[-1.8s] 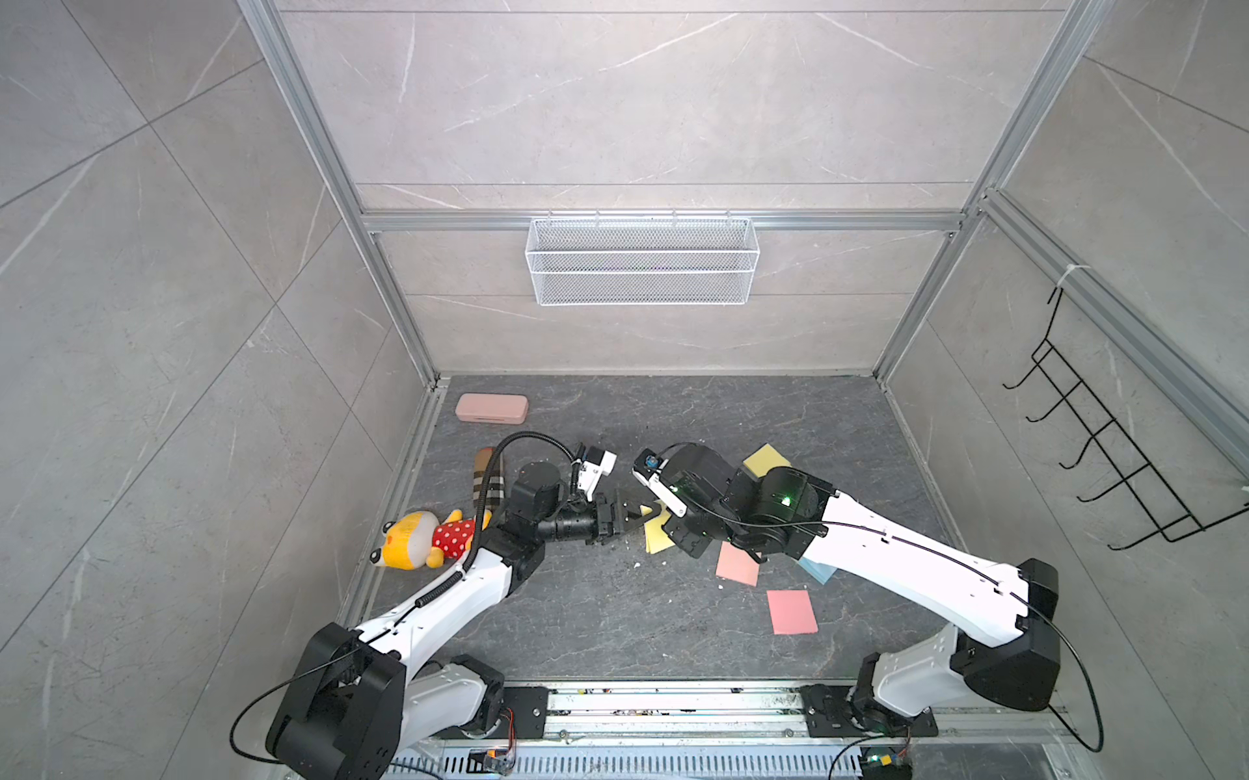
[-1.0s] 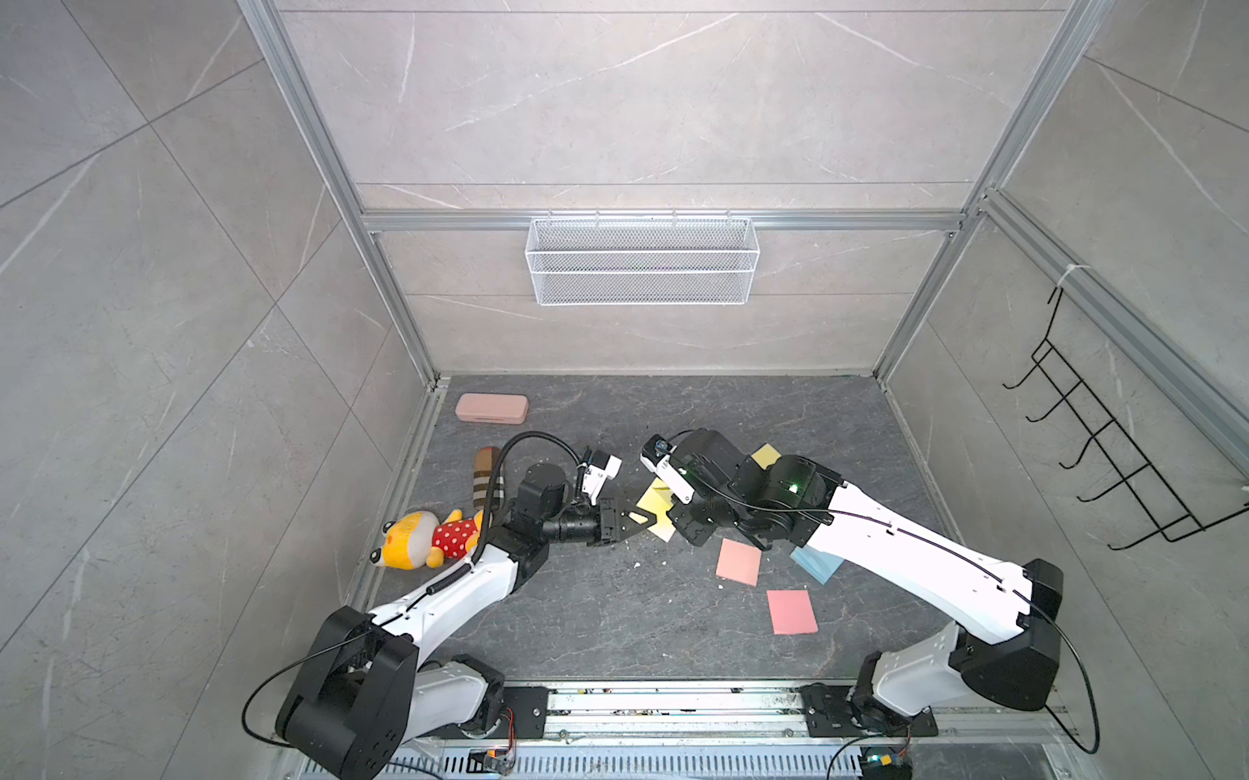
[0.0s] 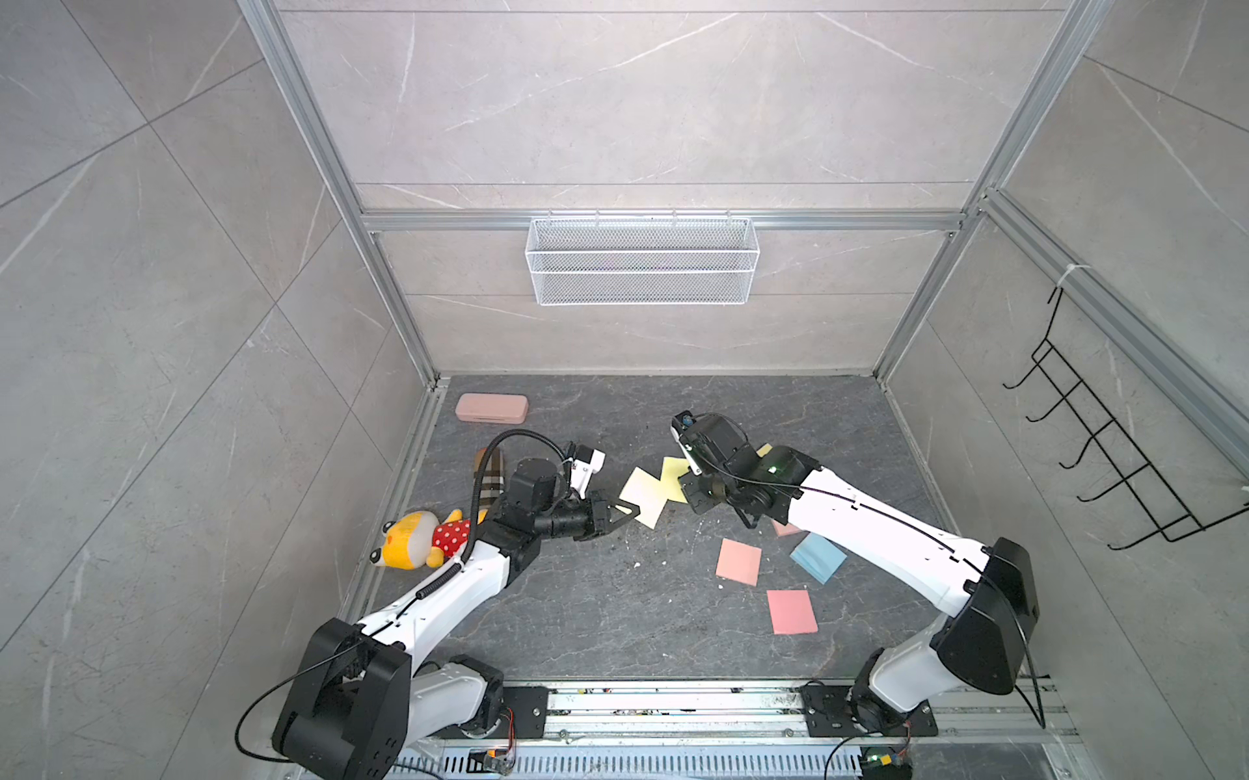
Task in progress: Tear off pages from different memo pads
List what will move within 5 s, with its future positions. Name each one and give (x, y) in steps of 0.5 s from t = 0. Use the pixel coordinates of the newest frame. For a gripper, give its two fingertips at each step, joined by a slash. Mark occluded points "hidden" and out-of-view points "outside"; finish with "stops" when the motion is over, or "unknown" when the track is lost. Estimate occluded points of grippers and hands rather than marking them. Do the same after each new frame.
yellow memo pad: (644, 497) (599, 488) (563, 494) (564, 503) (564, 503) (564, 503) (564, 503) hidden (564, 503) hidden hidden
yellow memo page: (677, 480) (691, 466) hidden (630, 538) stops
salmon pink memo pad: (738, 564) (738, 564) (738, 564) (738, 564) (738, 564) (738, 564) (728, 559) (712, 552) stops
salmon pink memo page: (738, 564) (738, 564) (738, 564) (738, 564) (738, 564) (738, 564) (728, 559) (712, 552) stops
robot's left gripper: (636, 511)/(637, 510) (592, 500)/(592, 499) (560, 504)/(561, 503) (549, 520)/(564, 508) (603, 495)/(629, 493) (694, 550)/(718, 554) (674, 546)/(697, 548) (641, 518)/(665, 519) (622, 558)/(644, 558) (656, 520)/(678, 520) (679, 540)/(698, 541)
robot's right gripper: (696, 475)/(697, 475) (689, 477)/(690, 476) (633, 528)/(633, 527) (627, 536)/(645, 525) (716, 538)/(737, 538) (752, 559)/(774, 568) (705, 527)/(725, 532) (715, 538)/(734, 542) (731, 566)/(752, 571) (723, 573)/(742, 583) (707, 540)/(725, 549)

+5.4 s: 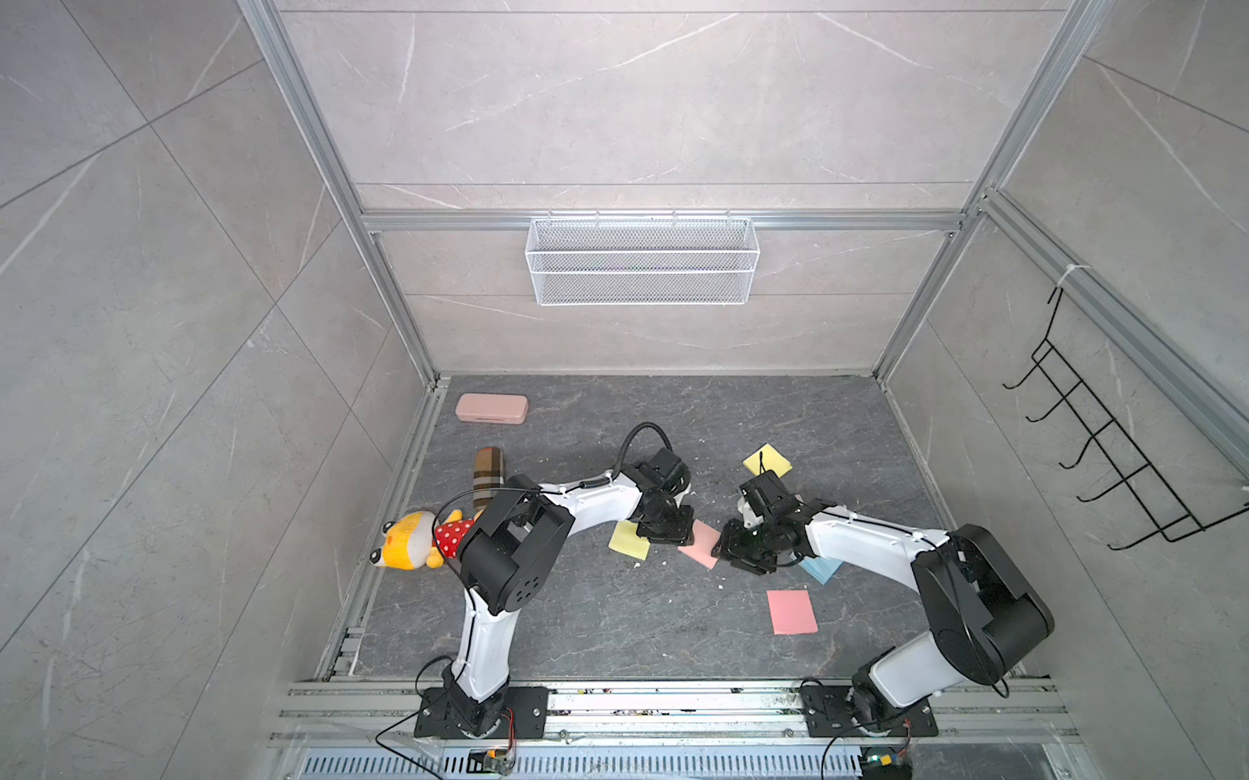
salmon pink memo pad: (701, 544) (701, 542) (699, 541) (690, 527) (679, 518) (670, 514) (665, 511) hidden (673, 497) (656, 493) (654, 482)
salmon pink memo page: (701, 544) (701, 542) (699, 541) (690, 527) (679, 518) (670, 514) (665, 511) hidden (673, 497) (656, 493) (654, 482)
robot's left gripper: (678, 541)/(692, 542) (682, 545)/(686, 545) (682, 545)/(685, 545) (660, 534)/(673, 532) (659, 509)/(675, 500) (664, 495)/(665, 494) (649, 509)/(650, 508) (650, 510)/(651, 509) (623, 475)/(636, 460) (630, 491)/(647, 472) (636, 478)/(642, 466)
robot's right gripper: (712, 554)/(731, 563) (704, 550)/(717, 557) (712, 551)/(716, 553) (707, 536)/(707, 536) (692, 528)/(693, 528) (694, 527)/(707, 528) (658, 552)/(682, 529) (651, 533)/(657, 524) (667, 508)/(669, 507) (660, 489)/(663, 491) (661, 474)/(662, 476)

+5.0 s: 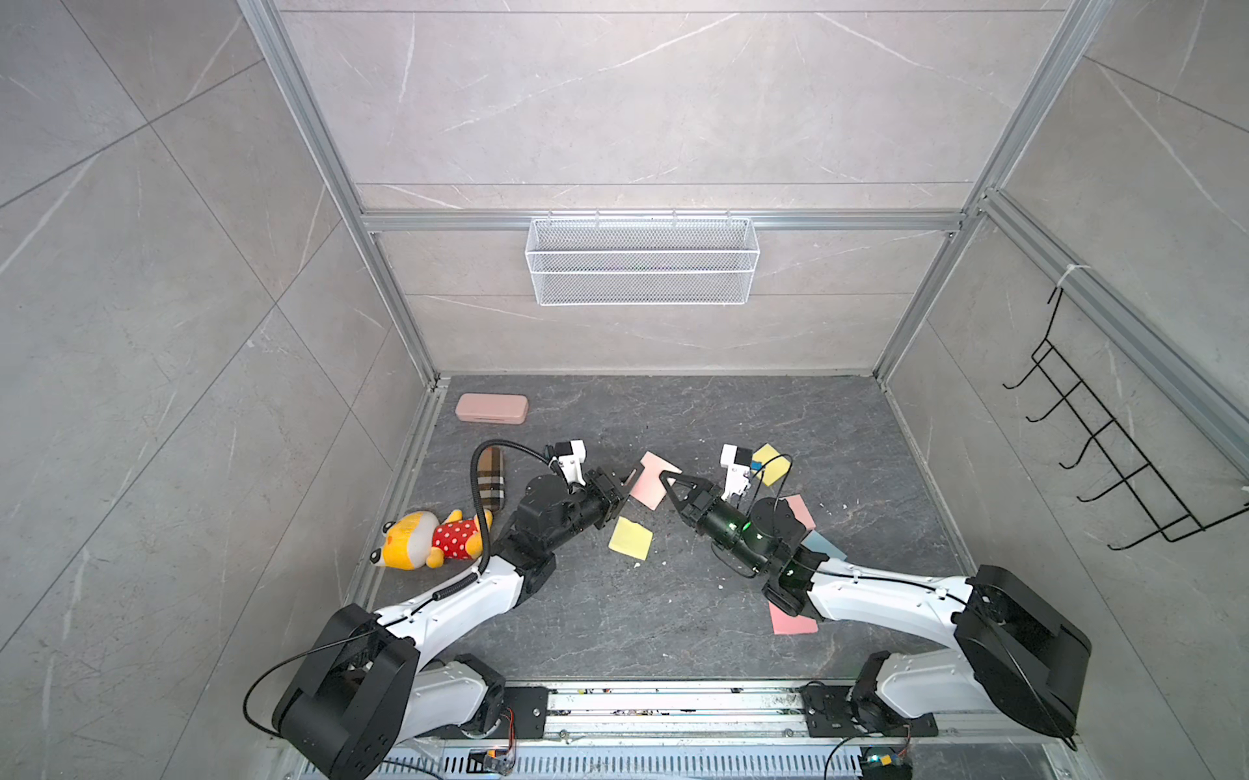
salmon pink memo pad: (654, 482) (651, 490) (655, 505) (656, 507) (657, 499) (660, 511) (663, 521) stops
salmon pink memo page: (654, 482) (651, 490) (655, 505) (656, 507) (657, 499) (660, 511) (663, 521) stops
robot's left gripper: (636, 478)/(642, 466) (638, 465)/(639, 464) (655, 484)/(656, 483) (640, 491)/(646, 483) (647, 487)/(648, 486) (646, 504)/(646, 503) (658, 509)/(658, 508) stops
robot's right gripper: (661, 474)/(662, 476) (658, 488)/(663, 498) (660, 510)/(665, 516) (662, 515)/(663, 515) (664, 512)/(670, 517) (659, 528)/(680, 511) (654, 541)/(673, 522) (658, 535)/(675, 519) (659, 534)/(674, 520) (649, 540)/(667, 524) (653, 535)/(663, 528)

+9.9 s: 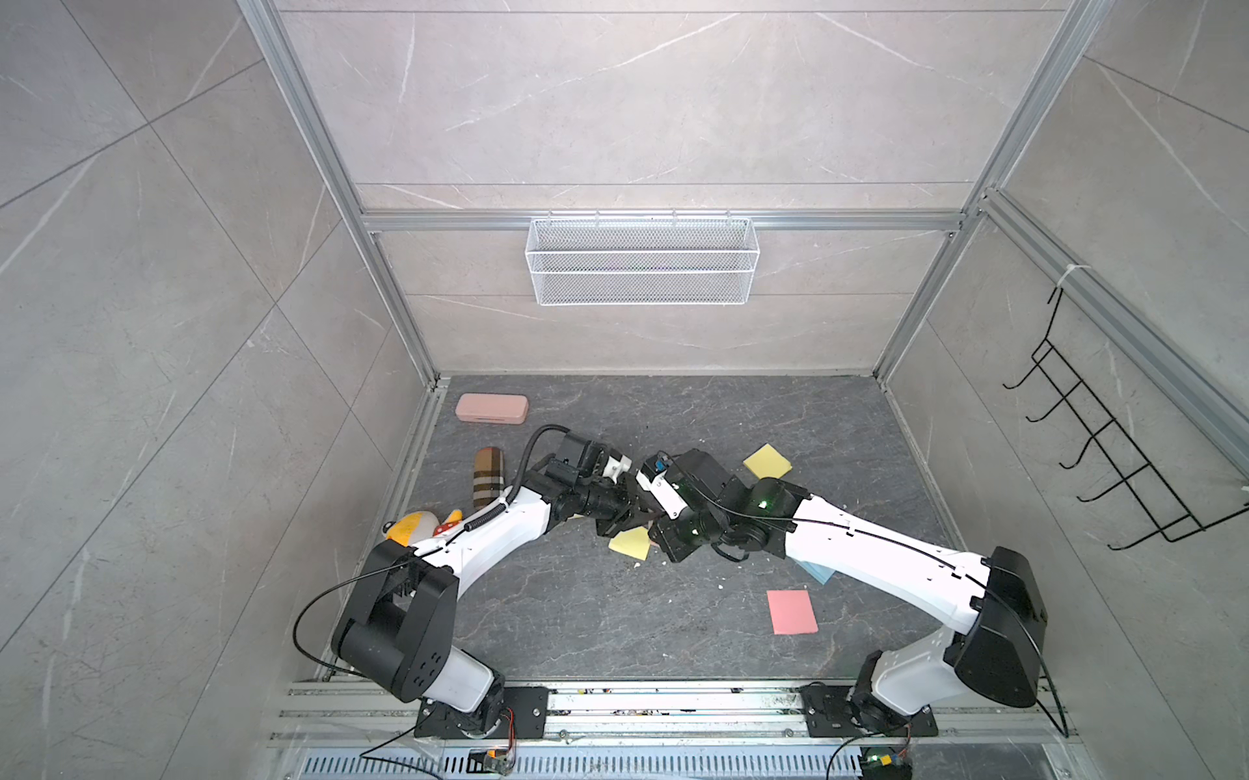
robot's right gripper: (650, 536)/(656, 532) (650, 536)/(655, 532) (653, 536)/(655, 534) (655, 531)/(655, 530) (664, 521)/(682, 511) (681, 545)/(697, 524) (670, 566)/(684, 541) (669, 558)/(681, 538) (663, 540)/(672, 527) (661, 540)/(662, 539) (655, 543)/(656, 542)

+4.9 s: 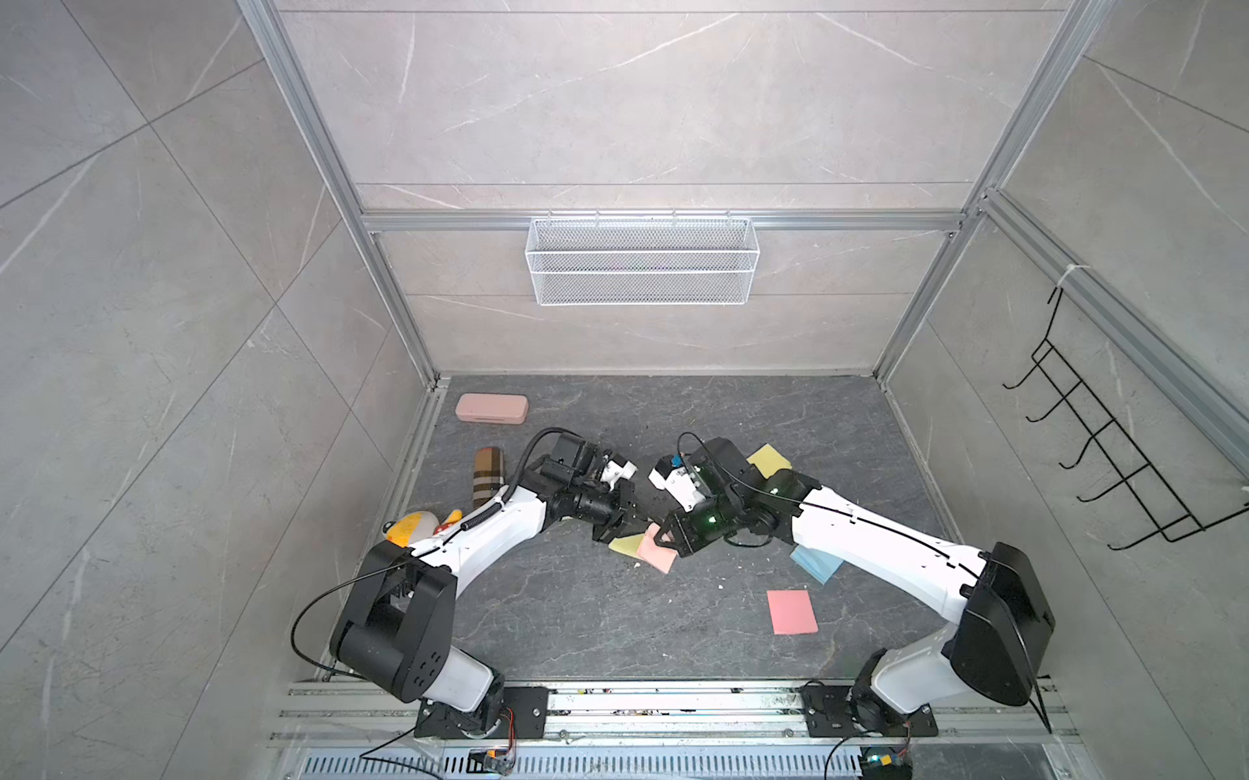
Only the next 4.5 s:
salmon pink memo page: (658, 546) (660, 544) (662, 542) (662, 542) (661, 543) (658, 544) (653, 539) (655, 525) (669, 510) (669, 508)
robot's left gripper: (660, 527)/(661, 526) (659, 526)/(660, 525) (654, 525)/(655, 524) (655, 526)/(656, 525) (656, 526)/(657, 525) (659, 526)/(660, 525) (652, 524)/(663, 513) (644, 521)/(658, 508) (639, 522)/(655, 512) (625, 512)/(641, 503)
robot's right gripper: (655, 542)/(656, 542) (654, 542)/(654, 542) (659, 542)/(667, 538) (667, 560)/(677, 548) (667, 558)/(672, 552) (661, 552)/(662, 551) (669, 540)/(670, 540) (673, 526)/(674, 526) (674, 519)/(675, 519) (675, 511)/(676, 511)

